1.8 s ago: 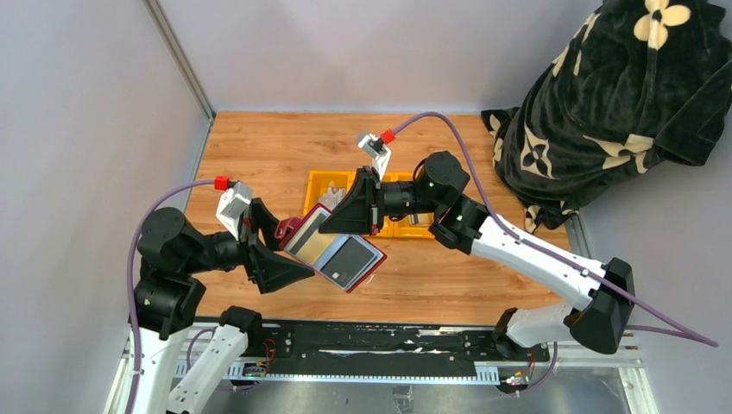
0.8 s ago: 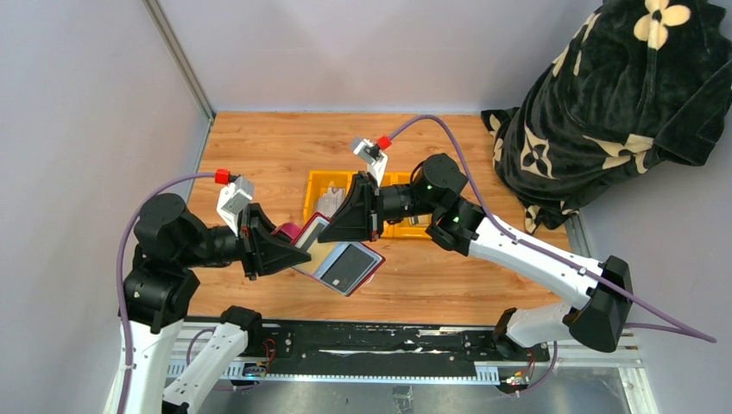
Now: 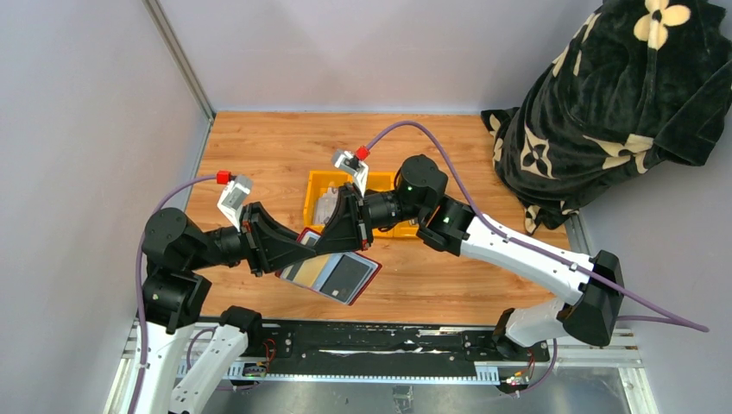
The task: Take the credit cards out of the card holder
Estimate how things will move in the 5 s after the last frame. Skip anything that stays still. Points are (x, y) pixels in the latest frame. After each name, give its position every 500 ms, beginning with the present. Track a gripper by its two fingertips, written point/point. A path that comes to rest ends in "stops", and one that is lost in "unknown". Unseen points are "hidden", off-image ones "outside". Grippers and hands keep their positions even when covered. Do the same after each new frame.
red card holder: (329, 268) (332, 263) (331, 245) (320, 220) (318, 213) stops
gold credit card: (307, 266) (311, 259) (312, 241) (308, 218) (313, 214) (315, 217) (314, 217) (313, 218) (312, 216) (316, 216) (318, 217)
black credit card: (345, 278) (344, 276) (343, 256) (334, 230) hidden hidden hidden (335, 229) (332, 227) (331, 230) (331, 233)
robot's left gripper: (316, 247)/(316, 250) (314, 259)/(314, 265) (315, 246)/(315, 247) (311, 222)/(312, 222) (317, 217)/(318, 217) (319, 220)/(319, 220) (318, 219)/(318, 219) (317, 221)/(317, 221) (315, 219)/(316, 220) stops
robot's right gripper: (310, 251)/(310, 251) (308, 247)/(308, 247) (315, 230)/(317, 214) (336, 222)/(342, 209) (324, 234)/(326, 228) (318, 234)/(318, 232) (320, 236)/(319, 233) (322, 235)/(321, 231) (313, 232)/(313, 231) (311, 230)/(311, 230) (317, 234)/(317, 234)

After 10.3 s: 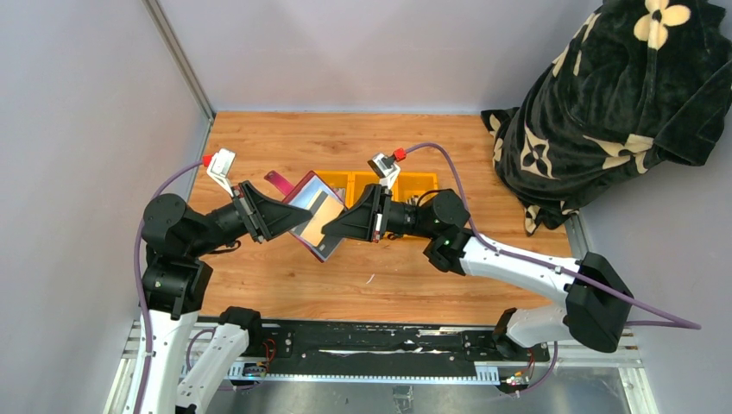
gold credit card: (319, 218) (325, 222) (328, 223) (330, 222) (329, 220) (333, 223) (353, 224) (380, 217) (411, 201) (417, 210) (418, 210)
robot's left gripper: (310, 210)/(311, 211) (310, 211)/(311, 211) (311, 212)/(311, 212) (309, 208)/(309, 208) (308, 207)/(308, 207) (307, 203)/(307, 203) (304, 198)/(304, 198) stops
robot's right gripper: (322, 228)/(322, 228) (328, 232)/(328, 232) (333, 238)/(333, 238) (335, 236)/(331, 234) (327, 229)/(326, 229) (335, 233)/(335, 233) (349, 244)/(349, 244) (380, 223)/(380, 223) (415, 205)/(415, 205) (418, 212)/(418, 212) (416, 201)/(424, 199)

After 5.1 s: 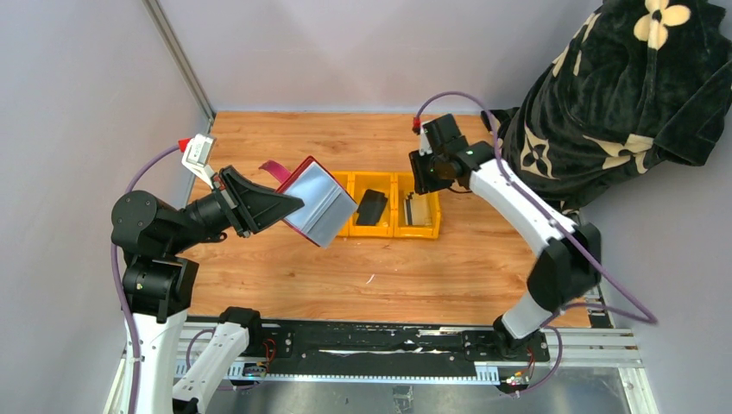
robot's right gripper: (416, 189)/(427, 186) (390, 198)/(401, 176) (353, 225)/(359, 195) (340, 220)/(350, 191) (352, 237)/(358, 204) (345, 229)/(352, 199) (344, 229)/(350, 199) (345, 231)/(350, 201) (336, 224)/(341, 198) stops

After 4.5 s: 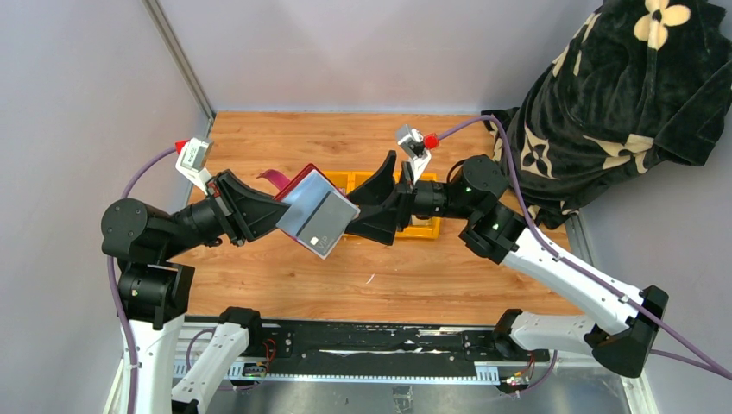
red card holder: (316, 210) (314, 210) (316, 213) (321, 213) (323, 204) (317, 200) (313, 199) (320, 232) (325, 236) (327, 222) (323, 207)
black credit card: (326, 222) (324, 220) (324, 223) (327, 223) (331, 213) (325, 210) (323, 220) (325, 250) (325, 255) (321, 241) (313, 224)
robot's left gripper: (301, 206)/(301, 206) (301, 206)/(301, 207) (301, 208)/(301, 208) (296, 187)/(301, 203) (284, 201)/(294, 233) (290, 188)/(294, 195) (294, 194)/(294, 194) (307, 226)/(307, 227) (307, 218)/(311, 249) (308, 224)/(312, 251) (307, 222)/(308, 223)
robot's right gripper: (342, 226)/(342, 199) (338, 222)/(345, 201) (332, 223)/(332, 222) (346, 229)/(346, 229) (348, 216)/(348, 215) (338, 215)/(338, 215) (355, 253)/(356, 226) (341, 234)/(340, 194) (311, 235)/(311, 235) (324, 210)/(324, 210) (326, 202)/(325, 194)

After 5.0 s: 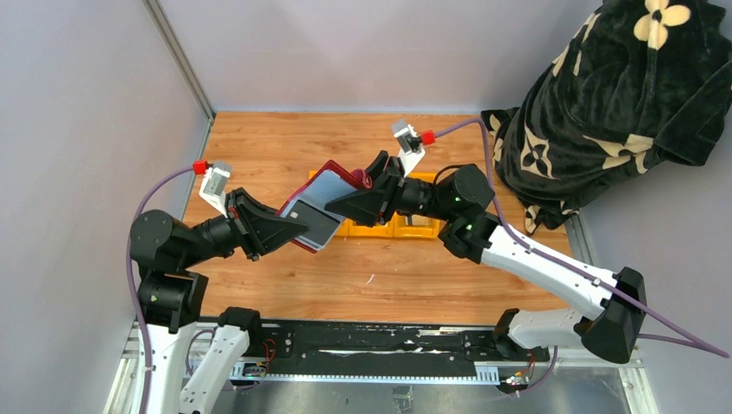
black credit card: (312, 223) (310, 228) (308, 228) (310, 206) (305, 209) (302, 210) (303, 209) (305, 210) (307, 211) (310, 211) (315, 212)
robot's left gripper: (307, 221)/(307, 222) (307, 230)/(307, 231) (303, 222)/(315, 247) (306, 211)/(308, 230) (306, 211)/(307, 217) (304, 210)/(304, 211) (304, 209)/(305, 210) (309, 214)/(309, 215) stops
robot's right gripper: (325, 204)/(325, 195) (324, 217)/(324, 214) (333, 217)/(333, 217) (341, 199)/(341, 199) (330, 203)/(330, 203) (354, 205)/(355, 189) (337, 204)/(339, 189) (321, 226)/(323, 216) (315, 224)/(316, 219) (317, 219)/(317, 219) (325, 221)/(325, 221)

